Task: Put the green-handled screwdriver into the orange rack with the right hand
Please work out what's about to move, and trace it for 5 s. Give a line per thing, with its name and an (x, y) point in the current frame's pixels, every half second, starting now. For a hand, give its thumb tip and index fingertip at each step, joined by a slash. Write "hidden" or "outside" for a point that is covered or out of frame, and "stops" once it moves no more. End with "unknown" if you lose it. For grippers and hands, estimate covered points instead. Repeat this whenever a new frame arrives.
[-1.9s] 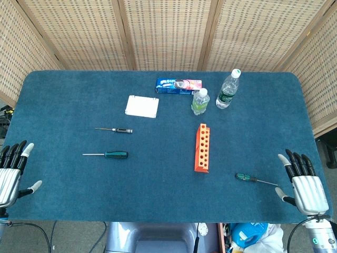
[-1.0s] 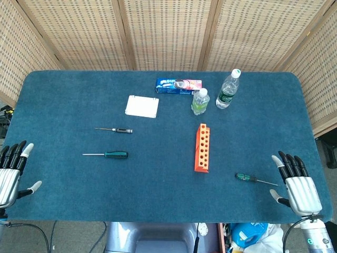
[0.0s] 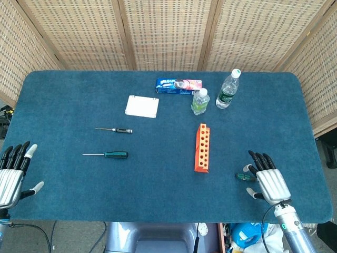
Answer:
green-handled screwdriver: (254, 179) (254, 179) (254, 179) (254, 179) (254, 179) (254, 179) (254, 181) (253, 181) (252, 171) (251, 157) (242, 147)
left robot hand: (43, 183)/(36, 145) (43, 182)/(36, 145) (44, 183)/(37, 145) (44, 183)/(38, 145) (45, 183)/(39, 145) (47, 183)/(41, 146) (47, 183)/(42, 146) (48, 184)/(43, 147) (47, 183)/(41, 146) stops
right robot hand: (247, 189)/(244, 170) (242, 182)/(240, 167) (246, 180)/(246, 167) (243, 182)/(244, 169) (241, 182)/(241, 169) (241, 182)/(242, 170) (241, 183)/(242, 173) (240, 183)/(242, 174) (238, 173)/(241, 163) (243, 156)/(249, 147) (238, 148)/(244, 139)

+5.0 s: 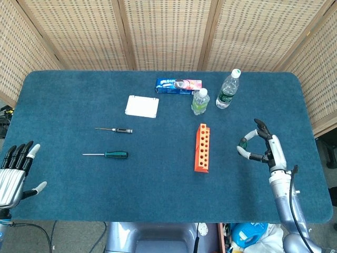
green-handled screwdriver: (242, 147) (226, 143) (216, 139) (211, 136) (215, 131) (222, 130) (224, 130) (224, 130) (224, 130) (223, 130) (221, 131)
right robot hand: (238, 148)/(244, 139) (224, 141)/(231, 132) (218, 135)/(224, 125) (214, 132)/(219, 122) (219, 127)/(224, 118) (227, 125)/(232, 117) (229, 126)/(234, 118) (229, 126)/(234, 118) (229, 126)/(234, 118) (227, 126)/(233, 118) (225, 127)/(231, 118)

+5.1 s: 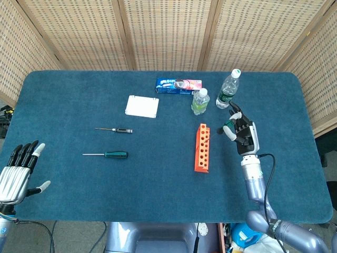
green-handled screwdriver: (220, 131) (219, 131) (218, 132) (217, 133) (215, 135) (212, 137) (208, 140) (205, 144) (202, 148) stops
right robot hand: (224, 127)/(230, 119) (222, 128)/(228, 120) (221, 128)/(227, 120) (220, 129)/(226, 121) (218, 131)/(223, 123) (215, 134)/(220, 126) (211, 138)/(216, 129) (207, 140)/(212, 132) (207, 141)/(210, 129) (209, 145)/(212, 131) (208, 148)/(210, 133)

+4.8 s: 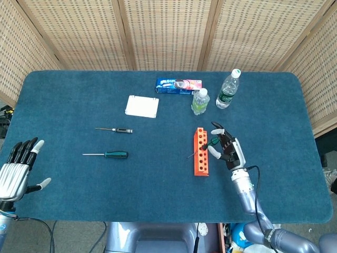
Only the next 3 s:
right robot hand: (209, 147)/(212, 132) (207, 150)/(209, 135) (203, 153)/(205, 137) (201, 154)/(203, 139) (200, 157)/(202, 142) (200, 159)/(202, 143) (203, 157)/(204, 141)

